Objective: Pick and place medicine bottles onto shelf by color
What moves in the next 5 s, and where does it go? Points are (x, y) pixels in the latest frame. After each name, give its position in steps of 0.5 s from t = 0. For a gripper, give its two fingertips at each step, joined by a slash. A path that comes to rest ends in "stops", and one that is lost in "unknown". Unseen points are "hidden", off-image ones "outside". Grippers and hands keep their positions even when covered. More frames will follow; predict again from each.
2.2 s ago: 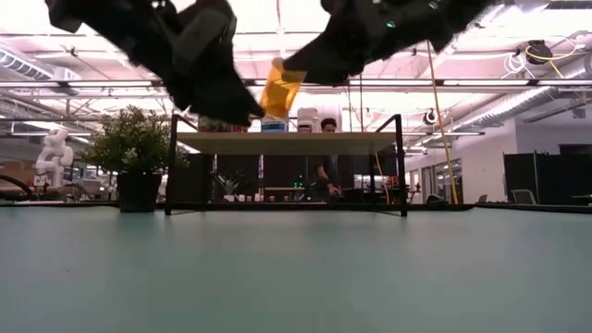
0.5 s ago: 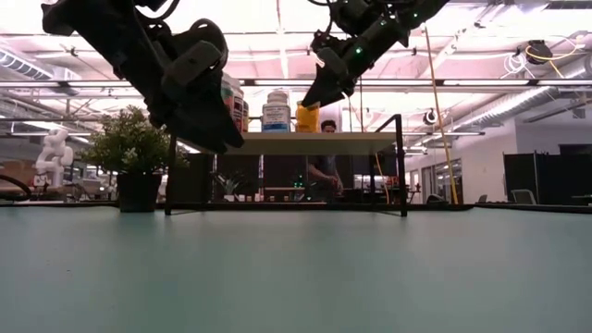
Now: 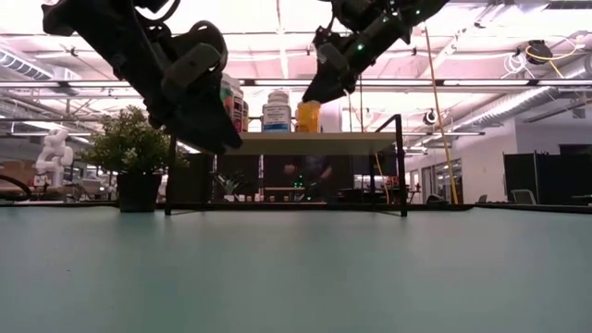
robot's left gripper: (225, 153)/(239, 148) (197, 170)/(216, 166) (184, 158)/(204, 154) (230, 75)/(248, 65) (187, 88)/(174, 64) (9, 122)/outside outside outside outside outside outside
robot's right gripper: (304, 101)/(311, 107) (318, 65)/(321, 76) (365, 68)/(355, 82) (371, 59)/(359, 73) (384, 18)/(362, 41) (388, 32)/(365, 65) (394, 15)/(370, 52) stops

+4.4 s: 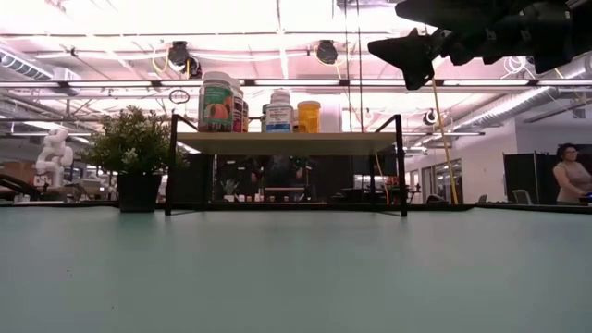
small translucent white bottle: hidden hidden hidden (197, 102) (327, 55) (337, 91) (339, 112) (340, 120) stops
robot's left gripper: outside outside outside (214, 86)/(217, 76) (321, 53)/(330, 46) (334, 85)/(342, 81) (335, 108)/(343, 105) (336, 115)/(344, 112) (334, 115)/(346, 112) (334, 91)/(346, 87) (311, 1)/outside
robot's right gripper: (393, 12)/(369, 48) (393, 12)/(369, 48) (389, 9)/(369, 47) outside/(412, 25) outside/(421, 28) outside/(421, 27) (432, 2)/(421, 32) (433, 1)/(421, 32) (433, 1)/(421, 32) (433, 4)/(421, 33) (434, 20)/(421, 46)

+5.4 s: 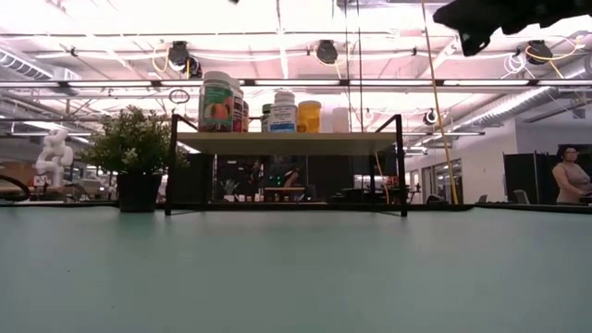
robot's left gripper: outside (214, 29)/(214, 27) (171, 66)/(171, 66) (161, 83)/(161, 83) (159, 94)/(158, 93) (153, 87)/(152, 85) (140, 78)/(139, 77) (132, 56)/(129, 55) (133, 89)/(131, 88) stops
robot's right gripper: (436, 18)/(433, 23) outside outside (451, 53)/(451, 53) (460, 51)/(460, 51) (467, 55)/(467, 55) (467, 60)/(467, 60) (466, 51)/(466, 51) (467, 56)/(467, 56) (466, 67)/(466, 67) (466, 67)/(466, 67)

